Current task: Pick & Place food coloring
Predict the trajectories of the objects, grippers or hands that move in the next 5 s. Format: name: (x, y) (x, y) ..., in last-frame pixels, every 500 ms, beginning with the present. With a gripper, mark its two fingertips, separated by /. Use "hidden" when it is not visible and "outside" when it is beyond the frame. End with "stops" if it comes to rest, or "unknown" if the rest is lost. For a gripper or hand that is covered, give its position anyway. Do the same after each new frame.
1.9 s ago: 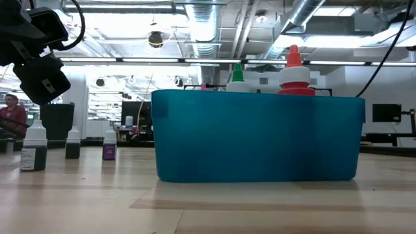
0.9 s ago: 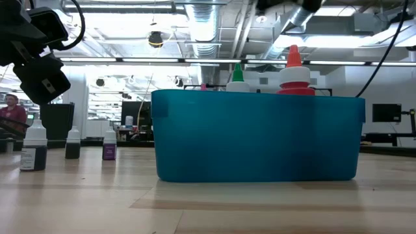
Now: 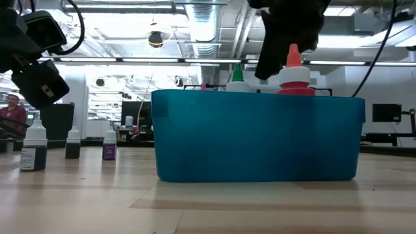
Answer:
robot's right gripper: (259, 79)/(262, 80) (265, 99)/(267, 100) (251, 99)/(254, 100) (251, 107)/(254, 108) (252, 117)/(255, 118) (256, 123)/(258, 125) stops

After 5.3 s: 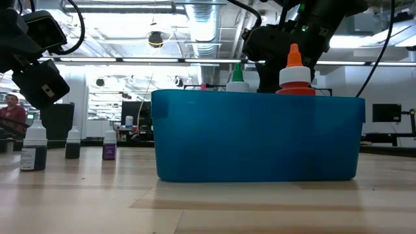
robot's left gripper: (58, 77)/(42, 55) (58, 77)/(42, 55) (58, 77)/(42, 55) (58, 77)/(42, 55) (58, 76)/(42, 54) (58, 76)/(42, 54) (73, 80)/(61, 61) stops
robot's right gripper: (255, 122)/(260, 125) (255, 123)/(265, 127) (260, 114)/(269, 117) (264, 71)/(272, 76) (321, 17)/(326, 25) (400, 19)/(401, 30) (385, 31)/(376, 41) (360, 57)/(350, 67) (349, 78)/(339, 91) (326, 127)/(322, 132) (328, 151)/(323, 153)

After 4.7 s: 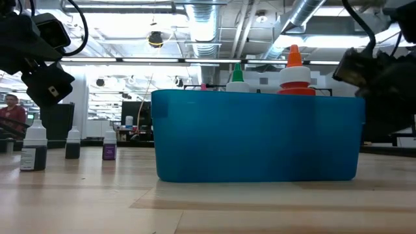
robot's right gripper: (332, 150)/(326, 151) (327, 152)/(323, 154) (322, 151)/(319, 153) (316, 143)/(314, 148) (312, 150)/(311, 154) (310, 151)/(308, 155) (304, 148)/(304, 152) (303, 149)/(303, 150) (294, 136)/(294, 138) (298, 93)/(298, 97) (319, 40)/(315, 48)

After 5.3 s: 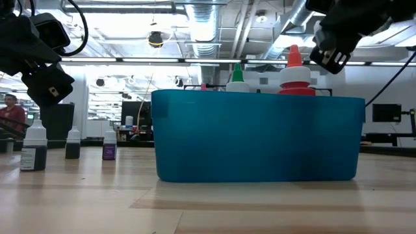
small white-capped food coloring bottle: (322, 39) (286, 70) hidden hidden hidden hidden hidden hidden hidden hidden hidden
green-tipped squeeze bottle: (238, 122) (238, 122) (238, 122) (238, 122) (238, 122) (235, 122) (230, 122) stops
robot's left gripper: (72, 81)/(60, 63) (72, 81)/(60, 63) (71, 85)/(59, 67) (70, 89)/(58, 71) (69, 91)/(57, 75) stops
robot's right gripper: (319, 32)/(315, 40) (282, 51)/(279, 58) (266, 100)/(264, 105) (259, 99)/(259, 103) (265, 117)/(264, 120) (256, 131)/(255, 133) (254, 132)/(254, 135) (254, 132)/(254, 135) (253, 129)/(254, 137) (253, 100)/(253, 112) (270, 45)/(267, 64)

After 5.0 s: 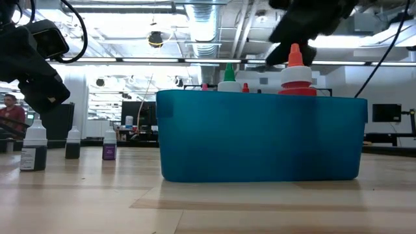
robot's right gripper: (270, 45)/(267, 64) outside/(331, 25) outside outside outside outside outside outside outside outside outside

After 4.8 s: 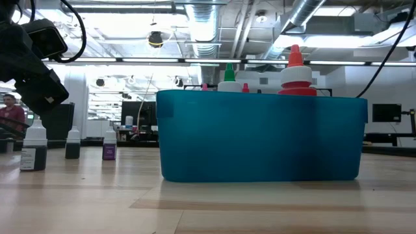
small white-capped food coloring bottle: hidden hidden (389, 39) (313, 46) (274, 37) (261, 33) (262, 41) (261, 63) hidden hidden hidden
robot's right gripper: outside outside (390, 40)/(383, 50) (306, 65)/(305, 70) (263, 45)/(263, 51) (252, 43)/(253, 47) (257, 46)/(255, 50) (259, 80)/(257, 83) (271, 85)/(268, 88) (269, 94)/(267, 97) (270, 126)/(268, 127)

